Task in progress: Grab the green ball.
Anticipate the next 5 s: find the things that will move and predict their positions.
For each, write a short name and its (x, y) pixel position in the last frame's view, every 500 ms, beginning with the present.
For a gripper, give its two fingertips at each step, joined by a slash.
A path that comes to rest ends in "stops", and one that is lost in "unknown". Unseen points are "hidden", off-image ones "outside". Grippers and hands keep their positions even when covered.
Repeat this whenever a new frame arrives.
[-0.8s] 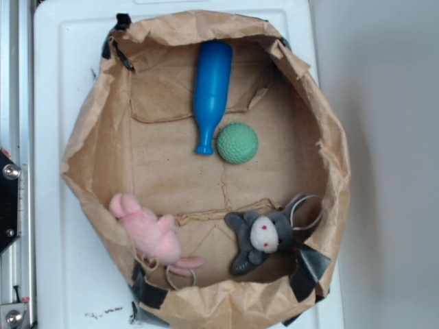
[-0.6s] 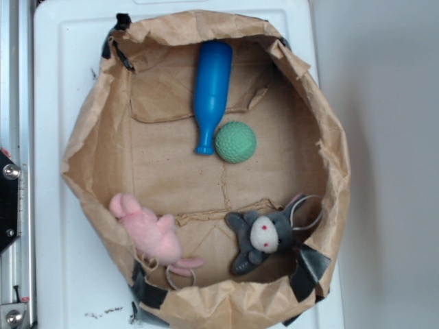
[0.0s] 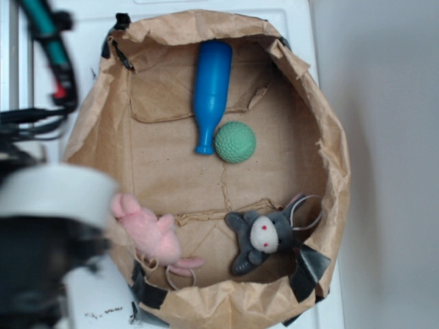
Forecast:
green dimpled ball: (235, 142) hidden (235, 142) (235, 142) hidden hidden hidden hidden hidden (234, 145) (223, 158)
blue plastic bottle: (211, 93) hidden (211, 93) (211, 93) (211, 93) (210, 93) (205, 92) (199, 91) (194, 90) (194, 90) hidden
black robot gripper: outside (189, 158)/(268, 158) (216, 149)/(293, 149) (222, 147)/(296, 147) (213, 145)/(281, 143) (206, 142)/(267, 139) (208, 141)/(264, 138) (210, 139)/(261, 137) (212, 138)/(258, 136) (213, 143)/(257, 142) (195, 158)/(251, 158)

